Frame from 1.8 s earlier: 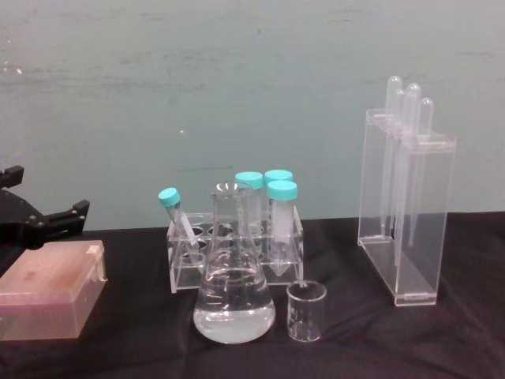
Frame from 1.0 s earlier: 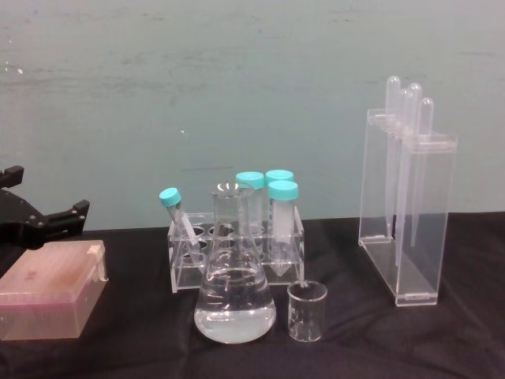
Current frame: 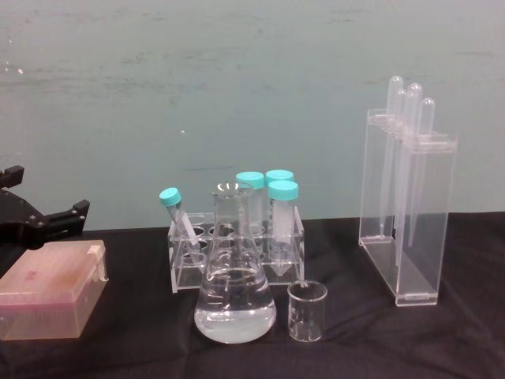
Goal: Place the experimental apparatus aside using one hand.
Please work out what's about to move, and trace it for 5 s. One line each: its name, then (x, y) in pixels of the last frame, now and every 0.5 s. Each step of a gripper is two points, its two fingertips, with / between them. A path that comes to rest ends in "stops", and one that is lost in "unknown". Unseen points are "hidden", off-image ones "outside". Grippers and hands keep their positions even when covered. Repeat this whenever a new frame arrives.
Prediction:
robot's right gripper: outside outside outside outside (492, 147)/outside (477, 133)/outside (461, 137)/outside (442, 147)/outside (435, 156)/(502, 138) (424, 155)/(490, 136) (418, 154)/(483, 136)

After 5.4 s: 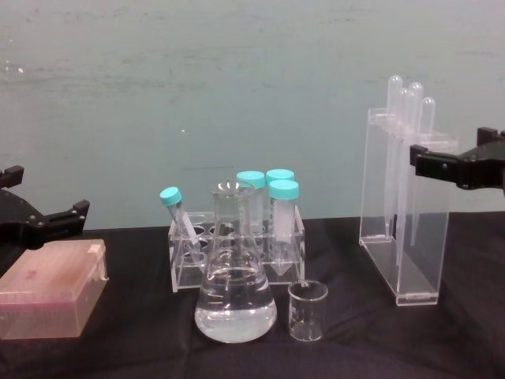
robot's right gripper: (416, 155)/(481, 136) (420, 157)/(485, 138) (420, 157)/(485, 138) (414, 154)/(480, 135) (412, 150)/(479, 133) (403, 149)/(469, 132) (398, 146)/(464, 129) (394, 146)/(460, 131) (391, 146)/(457, 132) (387, 145)/(454, 131) (387, 143)/(454, 131)

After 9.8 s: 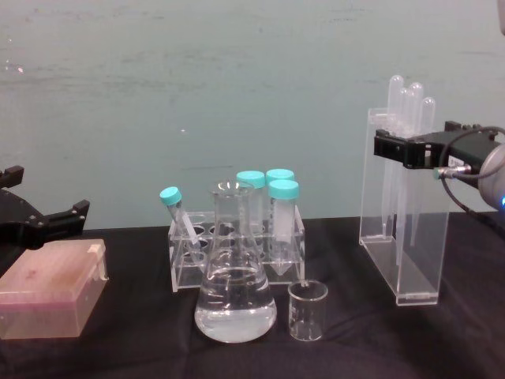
clear acrylic rack with droppers: (405, 198) (403, 198) (400, 199) (400, 198) (399, 196) (400, 194) (408, 188) (426, 178) (448, 171) (463, 170) (479, 169)
robot's right gripper: (381, 138)/(448, 129) (388, 137)/(441, 129) (394, 136)/(434, 130) (394, 136)/(434, 130) (393, 136)/(433, 129) (392, 131)/(432, 124) (401, 125)/(441, 118) (419, 115)/(460, 108) (448, 108)/(488, 102) (468, 102)/outside (485, 103)/outside

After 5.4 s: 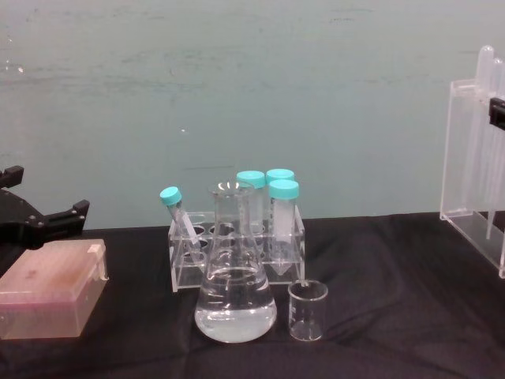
clear acrylic rack with droppers: (491, 168) (495, 170) (500, 172) (502, 172) (502, 173) (503, 176) (503, 178) (503, 182) (503, 188) stops
robot's right gripper: (498, 106)/outside outside outside outside outside outside outside outside outside stops

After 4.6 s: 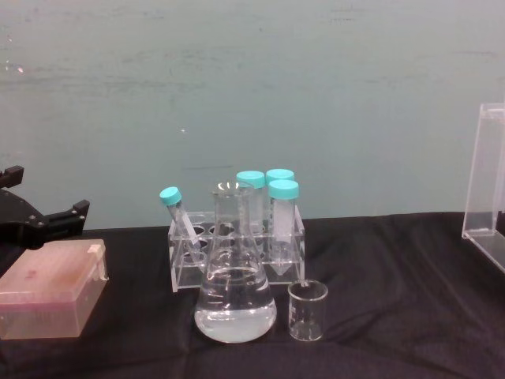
robot's right gripper: outside outside outside outside outside outside outside outside outside outside (483, 189)/outside

